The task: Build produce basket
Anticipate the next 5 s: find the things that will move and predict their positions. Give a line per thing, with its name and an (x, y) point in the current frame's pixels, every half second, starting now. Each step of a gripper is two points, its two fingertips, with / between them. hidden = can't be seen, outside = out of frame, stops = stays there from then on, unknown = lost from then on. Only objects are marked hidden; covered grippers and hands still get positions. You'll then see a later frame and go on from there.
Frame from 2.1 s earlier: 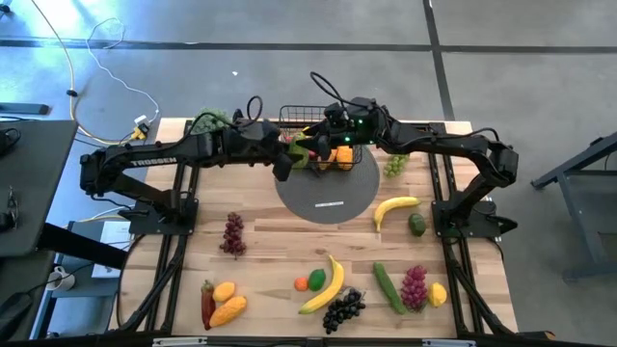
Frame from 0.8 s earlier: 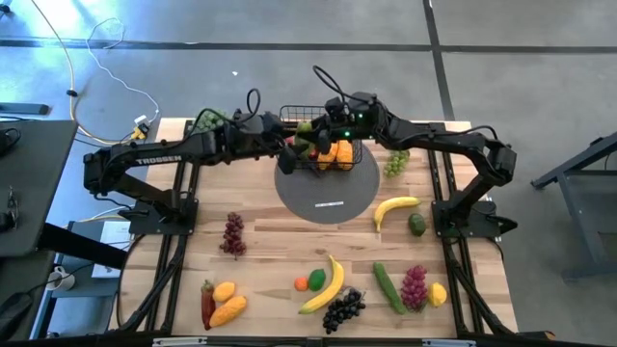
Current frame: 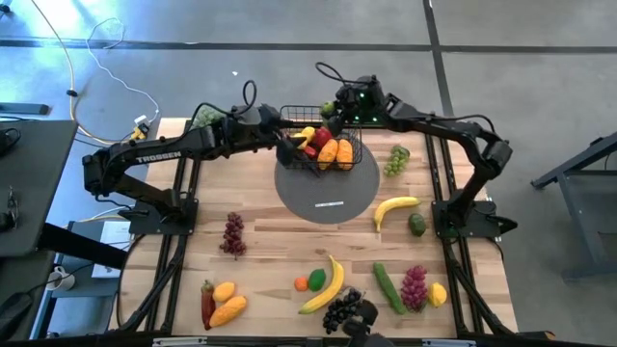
green ridged gourd: (334, 115) (338, 122) (339, 126) stops
robot's left gripper: (294, 123)/(306, 138) (292, 123)/(303, 140) (290, 125)/(302, 142) (285, 130)/(296, 146) (264, 150)/(276, 164) (251, 177)/(262, 193) (240, 204)/(248, 223) (229, 233)/(238, 251) (219, 270)/(225, 290) (215, 299)/(222, 320) (213, 308)/(221, 329)
robot's right gripper: (322, 115)/(327, 109) (328, 126)/(332, 120) (332, 129)/(341, 119) (336, 127)/(347, 116) (337, 132)/(348, 121) (336, 158)/(349, 150) (331, 190)/(345, 183) (334, 204)/(349, 197) stops

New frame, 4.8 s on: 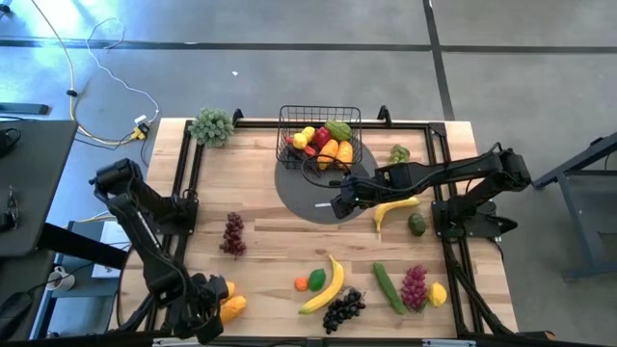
orange papaya: (228, 311) (228, 311) (228, 311) (236, 301) (245, 290) (264, 247) (279, 195) (297, 160) (317, 130) (324, 129) (327, 135)
robot's left gripper: (213, 308)/(220, 329) (216, 309)/(224, 329) (218, 308)/(225, 325) (221, 322)/(225, 333) (234, 297)/(237, 309) (258, 249)/(262, 260) (272, 194)/(277, 204) (296, 155)/(301, 163) (316, 131)/(320, 139) (320, 140)/(326, 148) (317, 142)/(324, 149)
robot's right gripper: (337, 204)/(352, 196) (337, 205)/(352, 197) (336, 205)/(352, 198) (337, 205)/(352, 197) (337, 198)/(352, 189) (343, 182)/(360, 176) (349, 167)/(366, 163) (359, 145)/(377, 143) (367, 133)/(386, 131) (374, 126)/(392, 124) (372, 128)/(390, 126)

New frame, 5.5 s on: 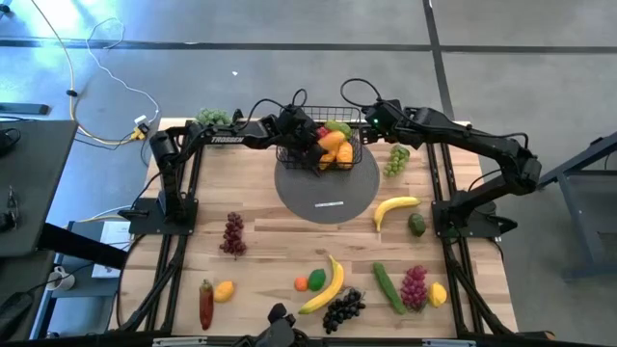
dark green avocado: (416, 225) (416, 225) (416, 225) (416, 225) hidden hidden hidden hidden hidden (389, 183) (366, 163)
robot's left gripper: (320, 144)/(327, 152) (324, 137)/(332, 147) (323, 138)/(328, 150) (313, 134)/(317, 148) (307, 126)/(310, 142) (305, 122)/(308, 138) (303, 124)/(307, 140) (291, 122)/(298, 138) (278, 128)/(284, 143) (277, 128)/(282, 142) (285, 134)/(285, 148)
robot's right gripper: (371, 130)/(389, 127) (369, 136)/(386, 133) (365, 154)/(383, 151) (370, 183)/(389, 182) (388, 209)/(407, 208) (406, 225)/(425, 224) (410, 227)/(428, 227) (412, 229)/(421, 229) (401, 230)/(410, 230) (374, 207)/(382, 207) (341, 166)/(348, 164)

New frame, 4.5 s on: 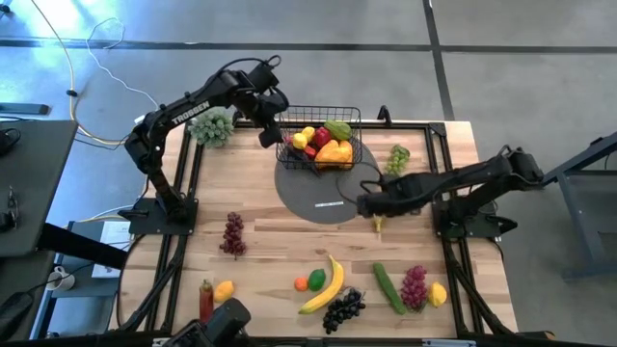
dark green avocado: (389, 183) (366, 163) (342, 143) (323, 127) (322, 126) (321, 125) hidden hidden hidden hidden hidden
robot's left gripper: (277, 128)/(282, 142) (285, 134)/(285, 148) (302, 132)/(300, 146) (317, 124)/(316, 137) (325, 122)/(325, 136) (326, 123)/(326, 130) (314, 114)/(317, 123) (296, 104)/(300, 113) (296, 113)/(300, 122) (295, 116)/(300, 127) (293, 110)/(299, 122)
robot's right gripper: (374, 207)/(382, 207) (341, 166)/(348, 164) (326, 142)/(331, 138) (320, 137)/(324, 131) (317, 136)/(321, 130) (318, 135)/(322, 128) (321, 126)/(330, 117) (328, 115)/(339, 107) (330, 113)/(341, 106) (331, 114)/(341, 106) (339, 123)/(351, 117)

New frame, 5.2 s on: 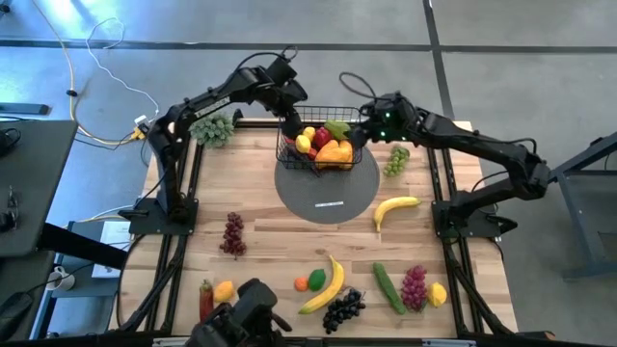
green cucumber: (389, 288) (389, 288) (389, 288) (389, 288) (389, 288) (389, 288) (389, 288) (358, 252) (334, 198) (313, 142) (298, 126)
robot's left gripper: (295, 114)/(300, 126) (296, 139)/(300, 150) (296, 160)/(300, 173) (291, 173)/(292, 187) (291, 185)/(290, 200) (291, 188)/(290, 203) (290, 185)/(289, 201) (285, 166)/(289, 182) (266, 131)/(276, 146) (254, 119)/(266, 132) (252, 117)/(265, 128)
robot's right gripper: (344, 134)/(355, 128) (350, 174)/(361, 167) (359, 206)/(372, 199) (367, 238)/(382, 231) (374, 269)/(389, 261) (377, 279)/(389, 274) (379, 276)/(382, 274) (351, 249)/(354, 247) (325, 188)/(329, 186) (302, 126)/(304, 124) (294, 115)/(297, 113)

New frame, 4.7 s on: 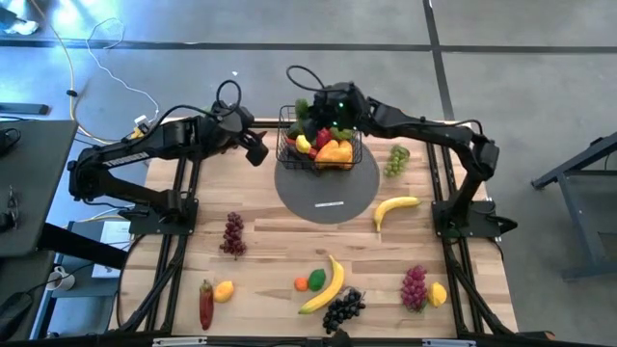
green cucumber: (304, 122) (295, 129) (294, 134) (291, 139) (289, 144) stops
robot's left gripper: (254, 118)/(266, 131) (251, 116)/(264, 127) (249, 115)/(262, 126) (250, 113)/(261, 128) (249, 122)/(259, 137) (244, 146)/(254, 158) (231, 187)/(242, 196) (220, 225)/(232, 234) (220, 253)/(230, 264) (221, 276)/(231, 288) (221, 281)/(232, 293)
robot's right gripper: (300, 115)/(303, 113) (292, 120)/(294, 118) (292, 124)/(294, 124) (291, 129)/(299, 129) (291, 123)/(301, 123) (307, 123)/(317, 120) (319, 112)/(329, 106) (327, 124)/(337, 118) (322, 149)/(332, 140) (320, 163)/(329, 154) (322, 165)/(331, 155)

